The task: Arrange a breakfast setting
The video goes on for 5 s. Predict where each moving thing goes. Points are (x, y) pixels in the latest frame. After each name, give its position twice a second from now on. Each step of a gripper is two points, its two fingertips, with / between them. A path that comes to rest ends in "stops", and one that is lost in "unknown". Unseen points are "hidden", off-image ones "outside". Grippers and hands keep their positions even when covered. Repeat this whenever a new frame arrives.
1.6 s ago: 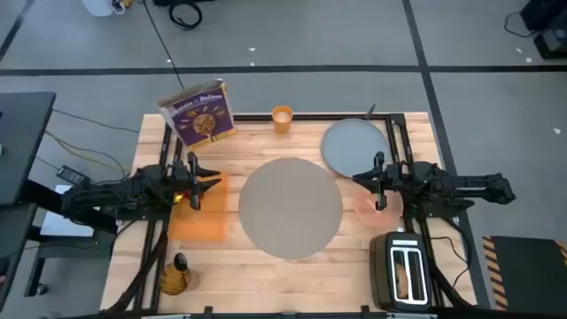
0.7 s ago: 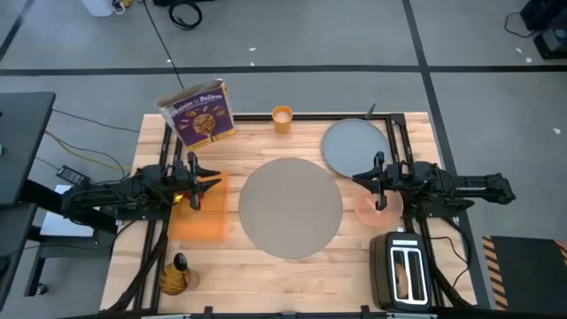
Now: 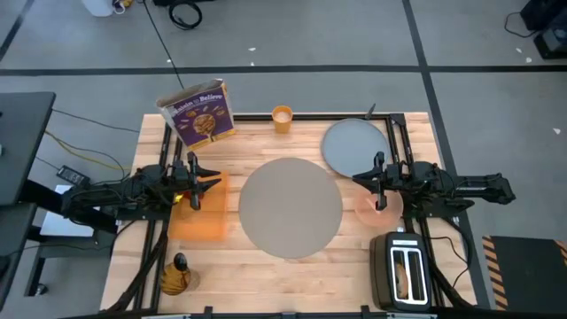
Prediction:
translucent pink bowl: (378, 203) (378, 203) (378, 203) (378, 203) (378, 203) (378, 203) (378, 203) (378, 203) (380, 203) (344, 191) (308, 179)
robot's right gripper: (352, 179)/(352, 176) (352, 179)/(352, 176) (352, 179)/(352, 176) (353, 172)/(354, 170) (349, 166)/(350, 163) (338, 184)/(338, 184) (356, 206)/(359, 205) (354, 209)/(363, 205) (354, 209)/(360, 208) (351, 208)/(351, 208) (309, 201)/(309, 201)

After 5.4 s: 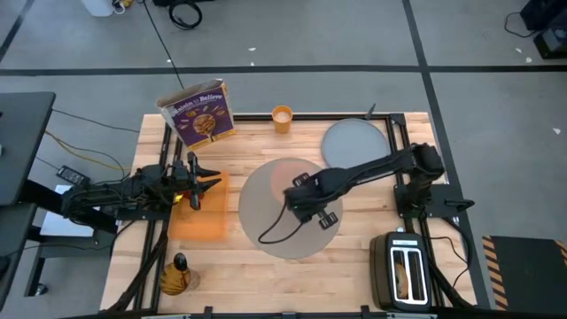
blue-gray plate: (355, 148) (355, 148) (355, 148) (355, 148) (355, 148) (355, 148) (355, 146) (343, 137) (330, 127) (317, 118) (286, 188)
robot's right gripper: (310, 206)/(310, 205) (311, 208)/(310, 206) (316, 208)/(313, 202) (337, 170)/(338, 162) (343, 176)/(345, 169) (343, 179)/(345, 173) (342, 174)/(343, 171) (344, 170)/(344, 170) (341, 147)/(341, 147) (323, 146)/(323, 146) (309, 209)/(309, 208)

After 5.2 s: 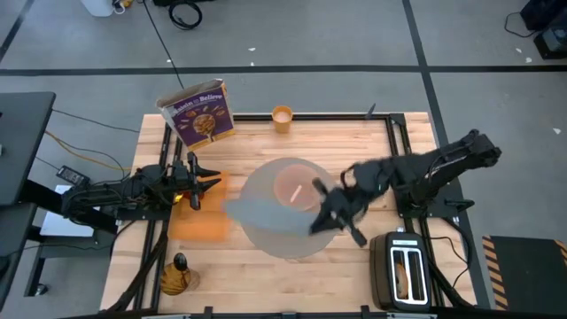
blue-gray plate: (274, 216) (268, 245) (267, 247) (266, 245) stops
robot's right gripper: (309, 238)/(308, 237) (298, 281)/(297, 280) (288, 277)/(288, 276) (285, 270)/(285, 270) (283, 274)/(281, 269) (297, 243)/(295, 234) (336, 214)/(336, 206) (395, 284)/(400, 279) (410, 273)/(421, 268) (404, 286)/(416, 282) (403, 290)/(409, 288)

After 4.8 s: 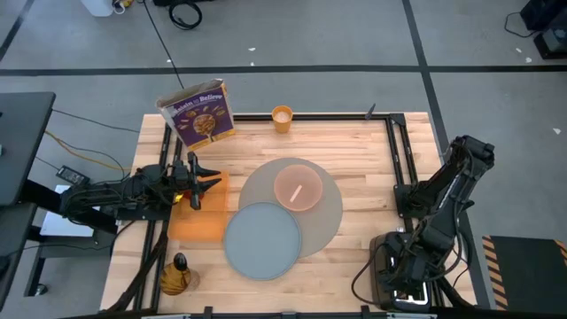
bagel half: hidden (408, 283) (415, 278) (345, 273) (290, 267) (269, 260) (264, 252) (260, 246) stops
robot's right gripper: (401, 291)/(410, 288) (410, 287)/(412, 287) (438, 280)/(440, 279) (359, 275)/(360, 274) (288, 278)/(289, 277) (269, 258)/(270, 259) (268, 254)/(271, 255) (267, 256)/(273, 258) (278, 225)/(280, 221) (285, 158)/(288, 149) (275, 125)/(277, 116)

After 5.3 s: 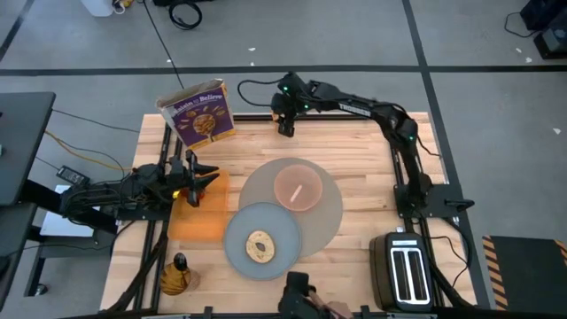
orange cup: (282, 119) (282, 119) (283, 118) (289, 114) (296, 114) (305, 129) (314, 143) (322, 154) stops
robot's right gripper: (275, 123)/(277, 114) (280, 126)/(280, 119) (279, 127)/(279, 123) (278, 125)/(278, 125) (297, 117)/(297, 116) (319, 158)/(319, 158) (314, 167)/(314, 167) (320, 163)/(320, 163) (315, 164)/(315, 163) (319, 158)/(319, 157) (317, 156)/(318, 152)

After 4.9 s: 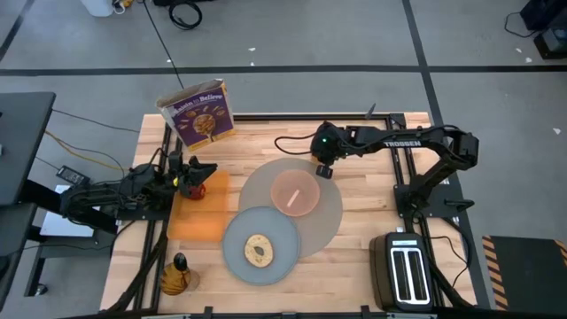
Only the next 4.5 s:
robot's left gripper: (218, 166)/(217, 169) (218, 166)/(217, 169) (217, 164)/(217, 167) (221, 170)/(220, 173) (213, 204)/(213, 205) (206, 196)/(207, 203) (212, 191)/(212, 198) (208, 193)/(206, 200) (206, 195)/(206, 198) (206, 188)/(206, 188)
robot's right gripper: (316, 157)/(317, 153) (316, 158)/(318, 151) (297, 157)/(299, 146) (302, 190)/(303, 179) (299, 202)/(303, 190) (306, 223)/(310, 212) (304, 218)/(308, 206) (303, 210)/(308, 199) stops

